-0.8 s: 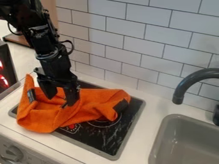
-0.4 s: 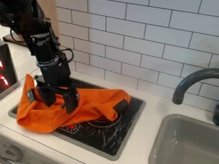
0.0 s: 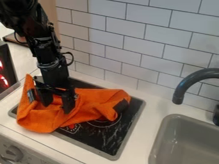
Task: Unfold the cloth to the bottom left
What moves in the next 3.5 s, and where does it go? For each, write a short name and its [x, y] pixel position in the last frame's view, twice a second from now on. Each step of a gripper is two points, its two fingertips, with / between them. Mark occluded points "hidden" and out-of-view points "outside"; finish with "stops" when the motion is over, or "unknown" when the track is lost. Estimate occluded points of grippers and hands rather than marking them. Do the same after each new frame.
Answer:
orange cloth: [68, 108] [68, 108] [69, 108] [70, 107] [68, 111] [68, 117] [68, 120] [68, 119]
black robot gripper: [46, 106]/[67, 114] [53, 108]/[70, 116] [59, 110]/[70, 117] [61, 108]/[68, 113] [60, 120]/[65, 124] [60, 141]/[62, 146] [62, 150]/[63, 154] [62, 145]/[64, 155]

